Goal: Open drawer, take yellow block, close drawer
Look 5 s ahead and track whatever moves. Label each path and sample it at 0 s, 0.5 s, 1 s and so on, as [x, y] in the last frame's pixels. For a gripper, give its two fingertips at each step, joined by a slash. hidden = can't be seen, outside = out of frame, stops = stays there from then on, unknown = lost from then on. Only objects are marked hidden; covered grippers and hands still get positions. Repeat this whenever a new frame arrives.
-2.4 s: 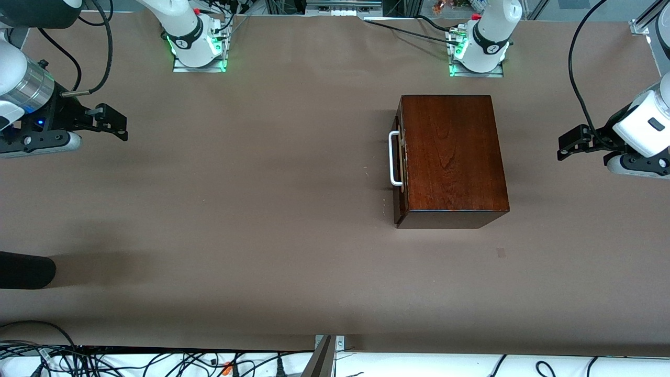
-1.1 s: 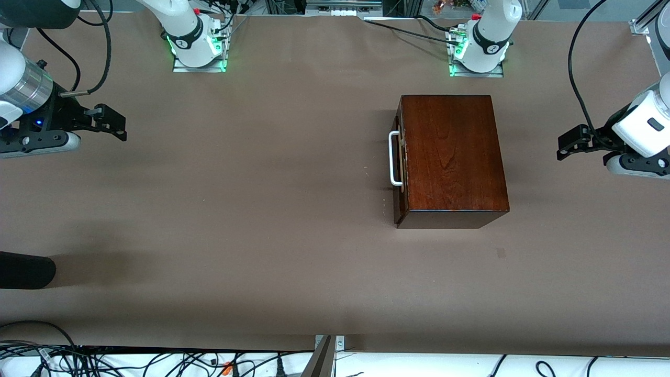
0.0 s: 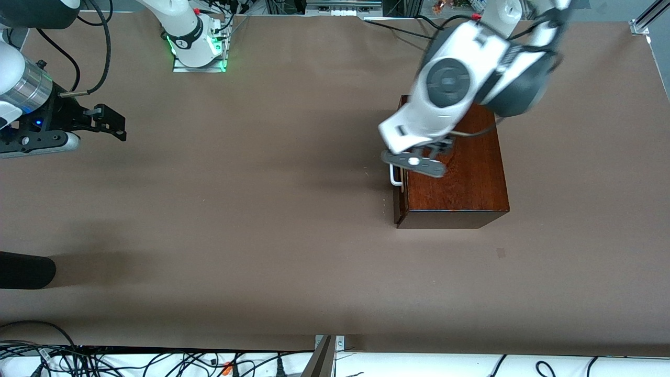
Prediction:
wooden drawer with white handle: [444, 159] [444, 159] [444, 159] [444, 159] [437, 159] [431, 159] [424, 159] [421, 159] [419, 159] stops
robot's left gripper: [396, 141]/[430, 150] [363, 159]/[395, 163] [362, 164]/[391, 166] [366, 170]/[395, 169] [362, 169]/[391, 167] [347, 169]/[376, 167] [340, 169]/[370, 166] [337, 169]/[366, 166] stops

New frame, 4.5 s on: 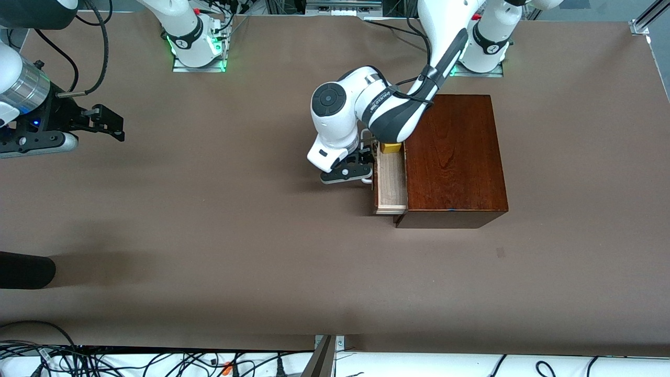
robot's left gripper: [333, 170]/[363, 165] [332, 170]/[361, 165] [331, 167]/[361, 164] [316, 150]/[346, 148] [367, 149]/[403, 151] [478, 145]/[523, 150] [524, 148]/[568, 149] [531, 129]/[573, 129] stops
robot's right gripper: [79, 142]/[121, 138] [78, 142]/[120, 138] [78, 142]/[120, 138] [78, 142]/[120, 138] [78, 142]/[120, 138] [111, 140]/[153, 131] [191, 138]/[228, 121] [308, 132]/[325, 103] [368, 143]/[372, 114] [383, 150]/[385, 124] [388, 156]/[389, 130]

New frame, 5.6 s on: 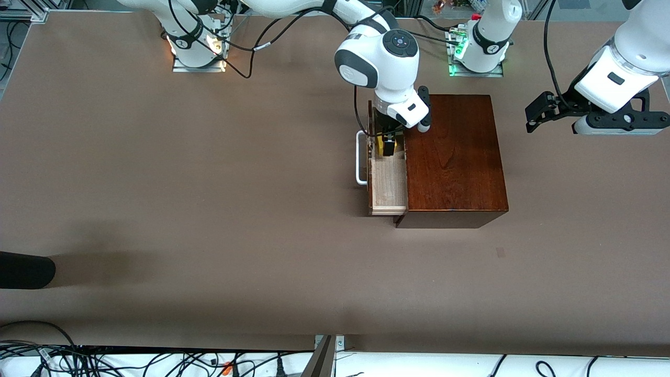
yellow block: [386, 145] [386, 146] [385, 146] [376, 138] [315, 143] [223, 180] [175, 198] [179, 196] [184, 195] stops
robot's right gripper: [387, 154]/[387, 129] [386, 155]/[386, 131] [386, 153]/[385, 138] [381, 144]/[382, 127] [296, 159]/[308, 139] [170, 200]/[189, 184] [167, 199]/[185, 192] [183, 190]/[199, 187] [181, 194]/[196, 192] [174, 196]/[197, 194] [134, 196]/[166, 193]

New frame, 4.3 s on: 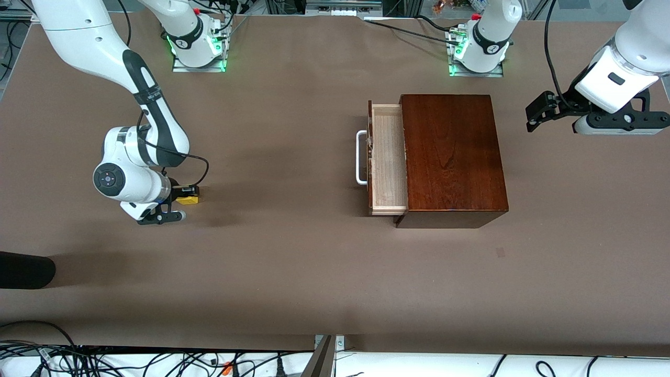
robot's left gripper: [529, 128]/[572, 129] [529, 128]/[572, 129] [529, 128]/[572, 129] [530, 128]/[572, 128] [529, 128]/[571, 128] [527, 128]/[569, 128] [509, 124]/[550, 127] [418, 127]/[453, 140] [351, 142]/[367, 169] [340, 151]/[341, 156] [352, 165]/[352, 166]
robot's right gripper: [179, 195]/[195, 193] [158, 204]/[186, 201] [108, 168]/[144, 163] [81, 135]/[121, 129] [72, 137]/[114, 133] stops

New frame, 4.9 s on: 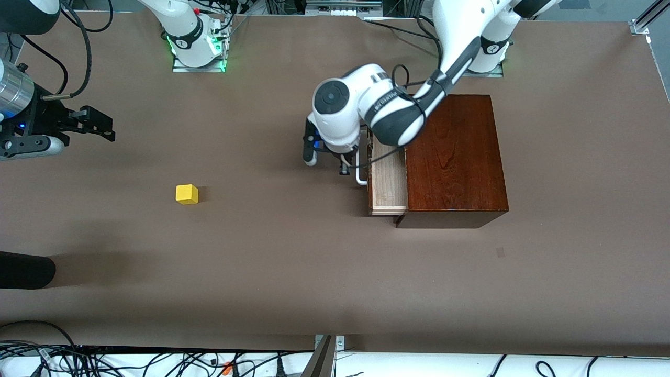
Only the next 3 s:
wooden drawer with white handle: [411, 159] [425, 159] [438, 159] stops
robot's left gripper: [349, 163]/[349, 164] [360, 167]/[360, 167] [382, 164]/[382, 164] [385, 165]/[385, 166] [396, 151]/[402, 175] [464, 152]/[493, 184] [529, 154]/[572, 170]

